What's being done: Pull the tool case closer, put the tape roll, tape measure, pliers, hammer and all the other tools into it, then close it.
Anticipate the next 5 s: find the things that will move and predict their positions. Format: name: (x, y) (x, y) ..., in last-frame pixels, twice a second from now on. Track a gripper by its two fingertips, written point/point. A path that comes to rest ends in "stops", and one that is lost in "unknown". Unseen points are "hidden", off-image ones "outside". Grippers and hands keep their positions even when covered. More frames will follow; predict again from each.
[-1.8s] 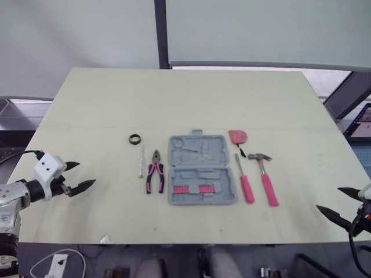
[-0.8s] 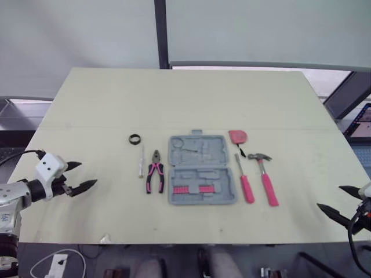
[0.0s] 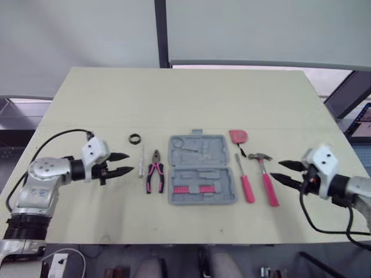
grey tool case: (201, 170) (201, 168) (201, 168) (200, 168) (199, 168) (199, 169) (198, 182) (196, 193) (193, 205) (192, 215) (193, 215)
left gripper: (130, 156)/(134, 168) (157, 158)/(159, 160) (166, 159)/(167, 161) (168, 162)/(169, 164) (169, 164)/(170, 166) (172, 165)/(173, 166) (171, 178)/(172, 180) (167, 189)/(168, 190) (163, 199)/(164, 201) (162, 208)/(162, 210) (163, 208)/(163, 210)
right gripper: (278, 162)/(270, 173) (247, 162)/(245, 163) (237, 161)/(235, 163) (232, 162)/(231, 163) (228, 162)/(227, 164) (224, 162)/(224, 164) (225, 174)/(224, 176) (223, 186)/(223, 188) (222, 197)/(221, 199) (222, 207)/(222, 209) (223, 208)/(222, 210)

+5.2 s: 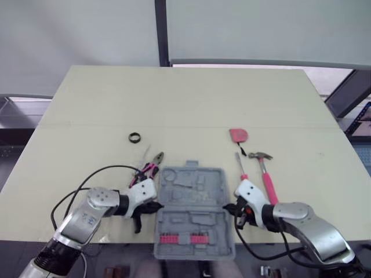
left gripper: (163, 206)/(164, 207) (165, 204)/(165, 206) (163, 207)/(163, 208) (161, 207)/(162, 209) (146, 200)/(147, 203) (120, 188)/(124, 193) (104, 171)/(111, 180) (100, 146)/(113, 162) (114, 135)/(124, 151) (134, 134)/(139, 145) (139, 135)/(142, 143)
right gripper: (223, 206)/(222, 208) (224, 206)/(223, 208) (224, 207)/(223, 208) (224, 207)/(223, 208) (245, 202)/(243, 204) (282, 194)/(277, 197) (302, 177)/(293, 182) (299, 146)/(281, 157) (270, 142)/(251, 158) (236, 153)/(218, 173) (243, 153)/(224, 173)

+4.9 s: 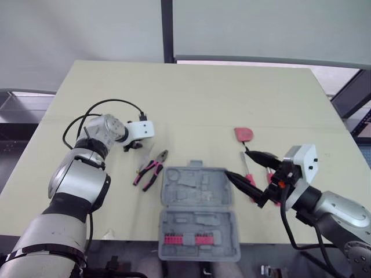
black tape roll: hidden (142, 134) (158, 141) (171, 162) (177, 171) (178, 174) stops
left gripper: (139, 135)/(142, 144) (139, 136)/(141, 139) (156, 143)/(158, 148) (170, 164)/(172, 169) (177, 173)/(177, 178) (178, 174)/(178, 180) (178, 174)/(177, 180) (180, 173)/(179, 179) (173, 156)/(174, 165) (179, 158)/(179, 166) (185, 164)/(185, 171)
right gripper: (244, 152)/(224, 171) (241, 159)/(223, 181) (234, 169)/(218, 192) (232, 173)/(217, 196) (234, 176)/(218, 197) (236, 177)/(219, 198) (236, 178)/(219, 199) (236, 176)/(219, 197) (237, 174)/(220, 195) stops

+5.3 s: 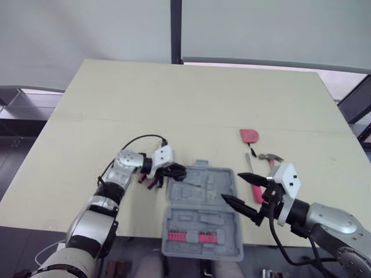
black tape roll: (180, 174) (177, 175) (176, 177) (177, 178) (174, 178) (173, 178) (172, 178) (172, 178) (173, 178) (174, 177) (176, 177)
pink tape measure: (249, 136) (249, 136) (249, 137) (249, 139) (246, 138) (245, 137) (244, 135) (247, 136) (261, 141) (285, 156) (304, 174)
left gripper: (185, 169)/(185, 174) (182, 167)/(183, 174) (149, 157)/(155, 170) (77, 167)/(95, 182) (144, 135)/(154, 162) (175, 125)/(182, 156) (178, 122)/(185, 153) (180, 119)/(187, 151) (183, 119)/(191, 150) (191, 123)/(196, 157) (197, 129)/(197, 166)
right gripper: (237, 174)/(221, 195) (244, 174)/(228, 194) (287, 177)/(267, 192) (347, 189)/(322, 199) (277, 146)/(257, 154) (252, 142)/(242, 146) (244, 142)/(241, 145) (246, 143)/(245, 146) (265, 147)/(263, 150) (284, 165)/(282, 167) (298, 187)/(296, 189)

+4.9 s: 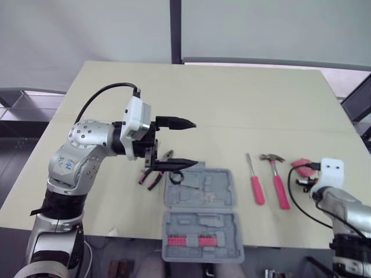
pink tape measure: (303, 168) (306, 197) (305, 218) (301, 230) (301, 231) (301, 231) (301, 231) (300, 223) (298, 211) (276, 199) (240, 186)
left gripper: (197, 126)/(199, 163) (197, 144)/(191, 181) (186, 171)/(172, 209) (187, 172)/(174, 209) (190, 170)/(178, 208) (195, 171)/(183, 211) (196, 171)/(183, 210) (191, 168)/(179, 206) (181, 165)/(172, 200) (176, 162)/(169, 196) (174, 160)/(169, 192)
right gripper: (298, 180)/(296, 182) (297, 214)/(296, 217) (296, 238)/(295, 240) (301, 243)/(294, 247) (325, 231)/(303, 242) (319, 217)/(312, 242) (311, 218)/(304, 243) (304, 212)/(298, 236) (300, 199)/(294, 224) (279, 189)/(274, 210) (247, 178)/(243, 196)

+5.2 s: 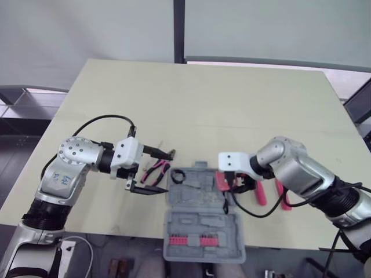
grey tool case: (203, 214) (201, 213) (201, 213) (201, 213) (201, 213) (200, 213) (200, 213) (202, 213) (200, 214) (197, 214) (195, 214)
black tape roll: (178, 177) (175, 177) (174, 177) (174, 177) (174, 177) (173, 177) (174, 177) (177, 177) (173, 179) (169, 179) (167, 179)
pink tape measure: (226, 181) (221, 180) (219, 179) (219, 179) (219, 179) (218, 179) (217, 179) (220, 180) (217, 180) (212, 179) (210, 178)
pink and black pliers: (160, 169) (158, 169) (158, 169) (158, 169) (158, 169) (157, 169) (157, 169) (161, 169) (157, 171) (153, 172) (150, 172)
clear tester screwdriver: (154, 156) (151, 157) (151, 157) (151, 157) (151, 157) (151, 157) (151, 157) (154, 157) (150, 159) (145, 160) (142, 160)
left gripper: (173, 159)/(169, 191) (173, 158)/(169, 190) (174, 155)/(170, 187) (178, 151)/(175, 184) (179, 150)/(178, 183) (180, 149)/(178, 182) (172, 141)/(176, 171) (108, 158)/(123, 175) (69, 168)/(88, 182) (76, 167)/(94, 182) (85, 165)/(102, 181)
right gripper: (234, 174)/(230, 191) (228, 172)/(221, 188) (224, 168)/(217, 183) (218, 167)/(214, 181) (219, 170)/(215, 181) (219, 172)/(216, 181) (223, 171)/(218, 179) (314, 184)/(300, 197) outside outside (370, 185)/(352, 197)

